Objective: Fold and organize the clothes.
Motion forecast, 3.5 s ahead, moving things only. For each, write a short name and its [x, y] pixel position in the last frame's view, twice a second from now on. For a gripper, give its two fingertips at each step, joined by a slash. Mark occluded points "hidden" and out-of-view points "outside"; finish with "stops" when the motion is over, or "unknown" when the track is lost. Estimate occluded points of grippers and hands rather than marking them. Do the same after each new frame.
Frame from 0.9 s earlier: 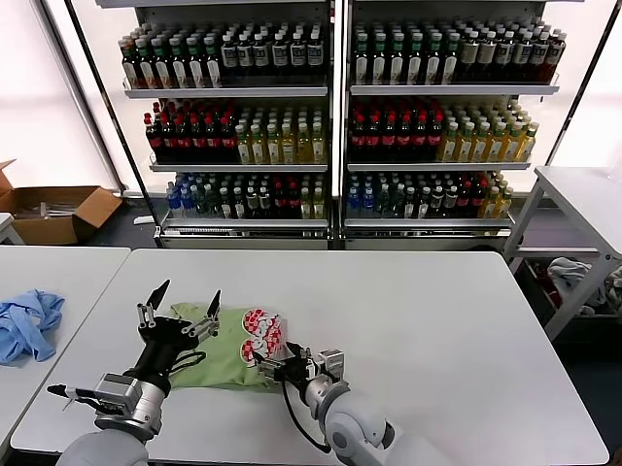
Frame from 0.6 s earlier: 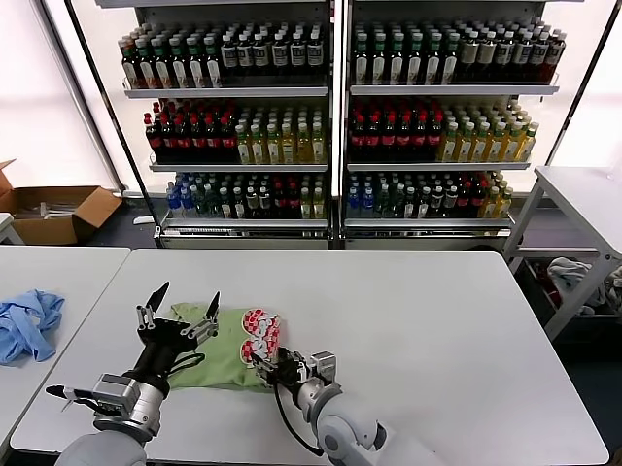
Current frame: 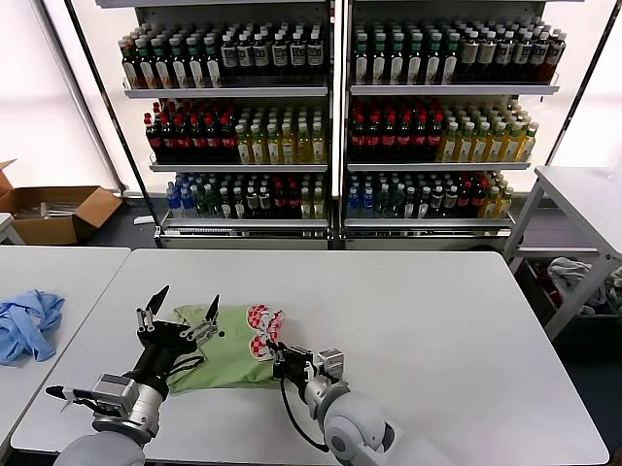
folded green polo shirt: [227, 348] [263, 347] [295, 348] stops
robot's left gripper: [168, 289]/[216, 297] [169, 290]/[217, 298] [173, 294]/[221, 303] [177, 305]/[224, 315] [164, 315]/[210, 319] [157, 319]/[203, 323] [155, 319]/[200, 323] [144, 317]/[189, 320]
robot's right gripper: [269, 344]/[266, 345] [302, 341]/[299, 341] [356, 335]/[347, 337] [453, 314]/[417, 317] [539, 346]/[490, 345] [559, 358]/[507, 356] stops

